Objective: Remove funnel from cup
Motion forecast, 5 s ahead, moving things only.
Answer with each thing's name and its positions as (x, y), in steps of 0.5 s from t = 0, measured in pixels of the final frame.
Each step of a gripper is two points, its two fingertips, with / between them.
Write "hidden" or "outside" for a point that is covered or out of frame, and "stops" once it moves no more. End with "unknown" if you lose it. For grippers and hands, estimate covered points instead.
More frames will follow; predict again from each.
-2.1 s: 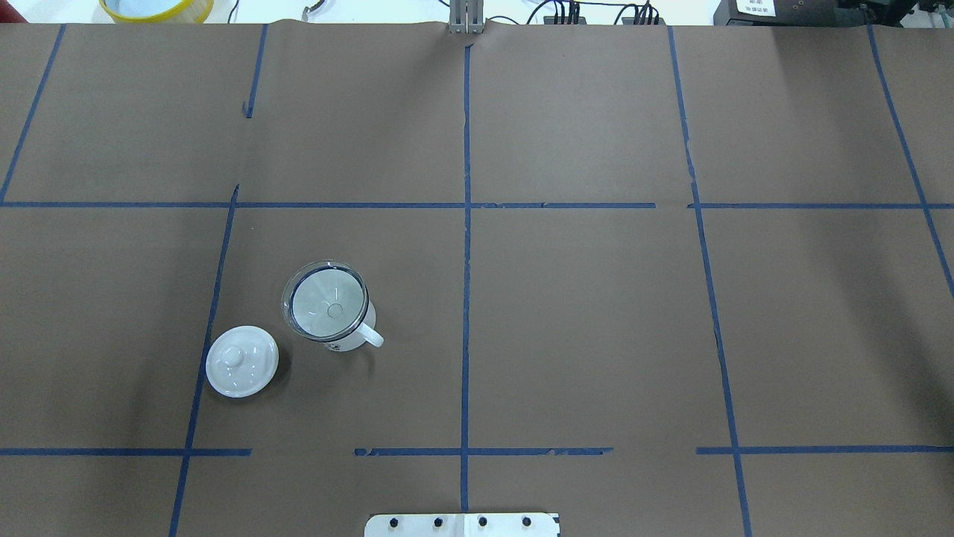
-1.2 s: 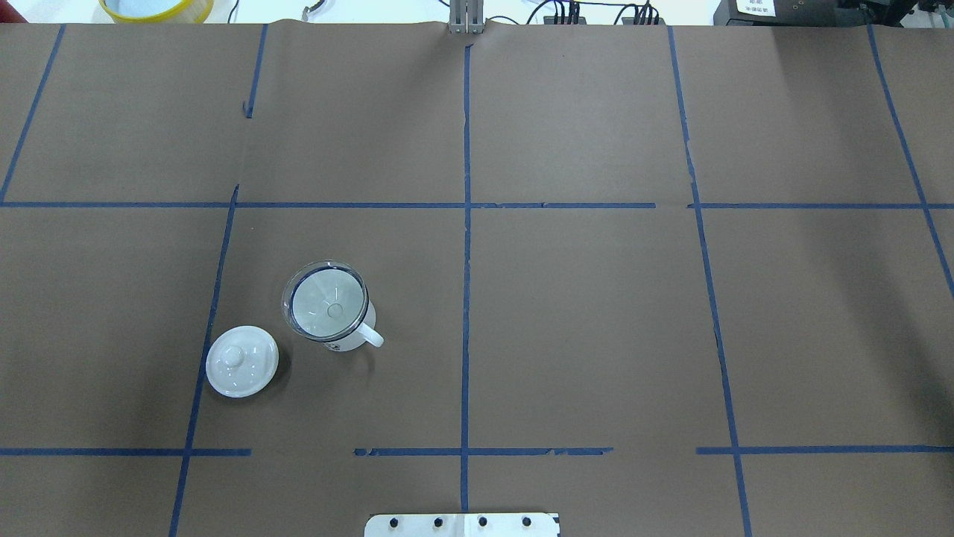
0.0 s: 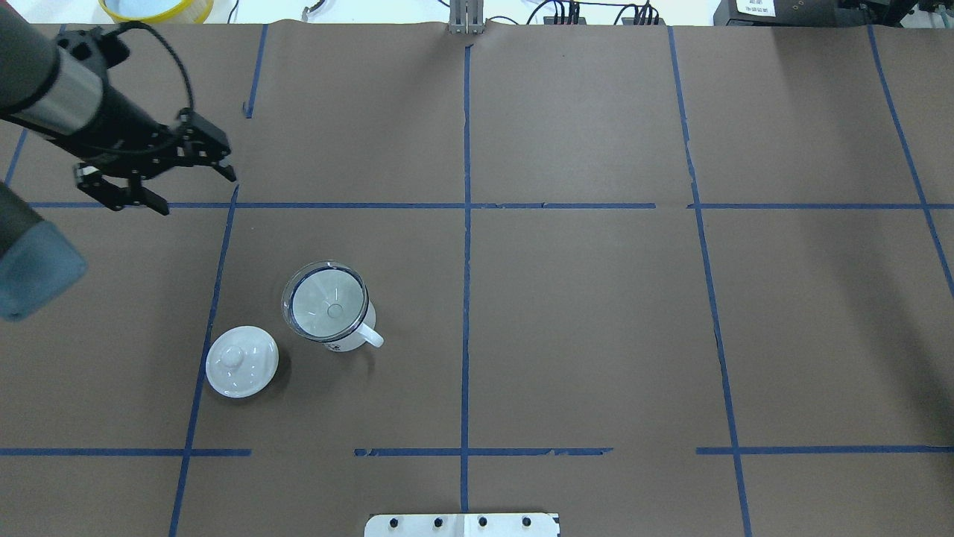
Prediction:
clear funnel: (325, 301) (325, 301) (325, 301) (325, 301) (317, 273) (309, 244) (300, 215) (310, 174) (322, 131) (333, 139) (336, 141)
robot's left gripper: (165, 210)/(227, 182) (298, 282)/(357, 250) (325, 289)/(377, 263) (336, 292)/(381, 271) (356, 290)/(375, 282) (355, 280)/(358, 279) (341, 196)/(344, 194) (348, 126)/(349, 124) (337, 98)/(338, 96) (337, 108)/(339, 103) (328, 135)/(344, 97)

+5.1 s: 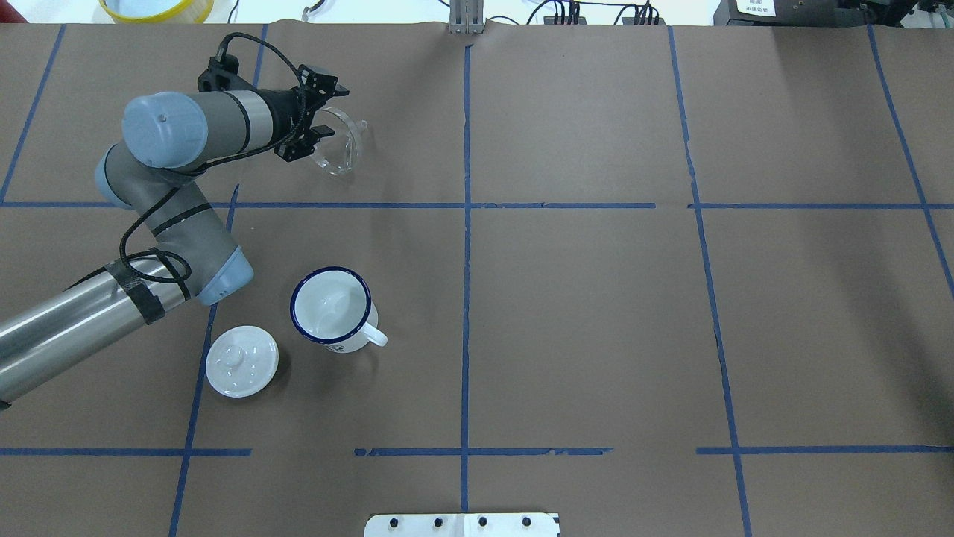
white lid with knob: (241, 361) (241, 361) (241, 361) (241, 361) (241, 361) (229, 350) (255, 335) (306, 315) (326, 303) stops
robot's left gripper: (319, 149)/(340, 106) (232, 225)/(277, 188) (201, 327)/(252, 293) (210, 366)/(255, 336) (225, 361)/(248, 346) (210, 351)/(231, 336) (235, 335)/(259, 319) (291, 313)/(315, 300) (312, 297)/(334, 284) (314, 298)/(336, 285) (297, 301)/(341, 277)

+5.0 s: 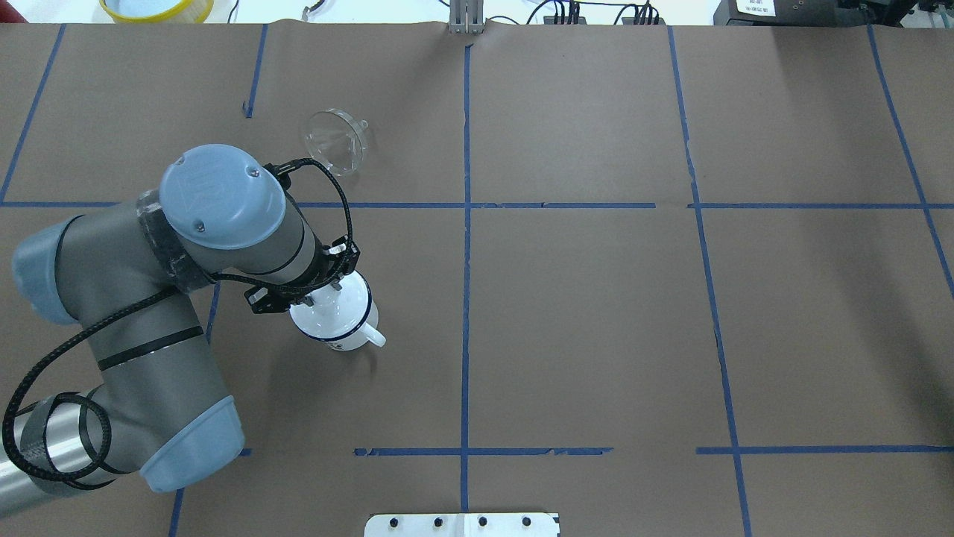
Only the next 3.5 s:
robot's left gripper: (298, 301)/(341, 278) (219, 230)/(286, 212) outside/(66, 150) outside outside stops

